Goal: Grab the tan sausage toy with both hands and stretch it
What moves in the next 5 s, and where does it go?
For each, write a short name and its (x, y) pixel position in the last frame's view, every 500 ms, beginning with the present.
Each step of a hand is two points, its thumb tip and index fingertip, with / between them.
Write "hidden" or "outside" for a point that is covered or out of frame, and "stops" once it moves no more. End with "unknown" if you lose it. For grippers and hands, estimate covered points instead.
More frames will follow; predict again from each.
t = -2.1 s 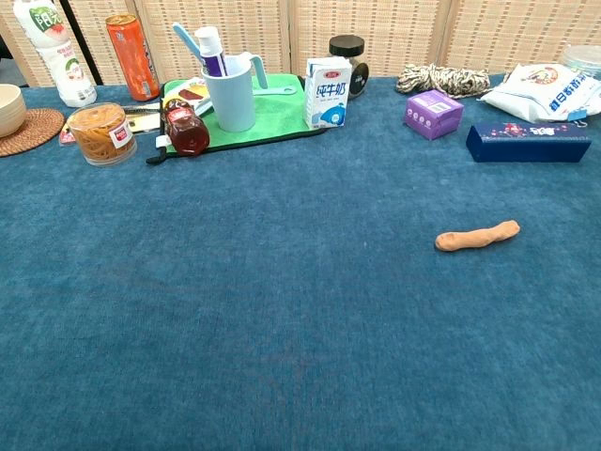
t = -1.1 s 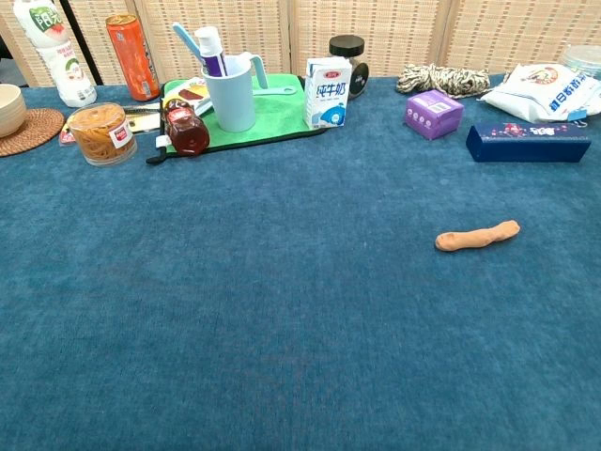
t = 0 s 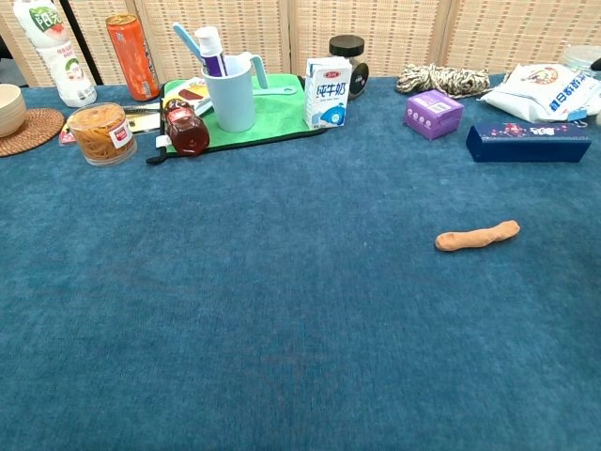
tan sausage toy: (477, 238) (477, 238) (477, 238) (477, 238) (477, 238) (477, 238) (477, 238) (476, 237) (470, 229) (460, 211) (412, 193)
right robot hand: (599, 144)/(599, 122) (555, 180)/(540, 159) (519, 208)/(504, 188) (512, 222)/(497, 202) (510, 234)/(494, 214) (507, 239)/(493, 219) (505, 241)/(492, 223) (501, 247)/(494, 231) (494, 239)/(489, 225) (487, 225)/(483, 208) (440, 211)/(437, 193)

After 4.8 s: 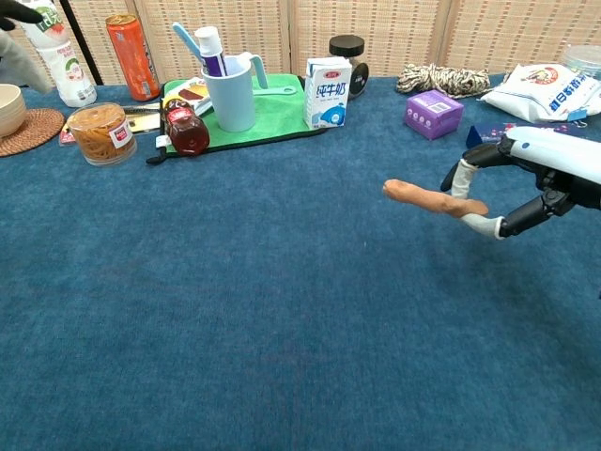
tan sausage toy: (435, 200) (378, 182) (343, 179) (325, 183) (320, 184) (324, 181) (332, 184) (340, 181) (341, 179) (339, 162) (339, 155)
left robot hand: (0, 143)/(47, 89) (116, 155)/(161, 103) (195, 167)/(240, 117) (234, 178)/(279, 129) (262, 178)/(301, 140) (282, 179)/(308, 152) (286, 175)/(300, 158) (292, 173)/(304, 158) (292, 173)/(302, 158) (281, 158)/(290, 145) (256, 133)/(264, 122)
right robot hand: (462, 216)/(458, 198) (407, 204)/(405, 184) (373, 204)/(372, 183) (355, 211)/(355, 189) (350, 212)/(351, 191) (354, 210)/(355, 189) (363, 213)/(364, 192) (372, 207)/(372, 185) (376, 199)/(375, 179) (383, 179)/(382, 160) (395, 186)/(394, 166)

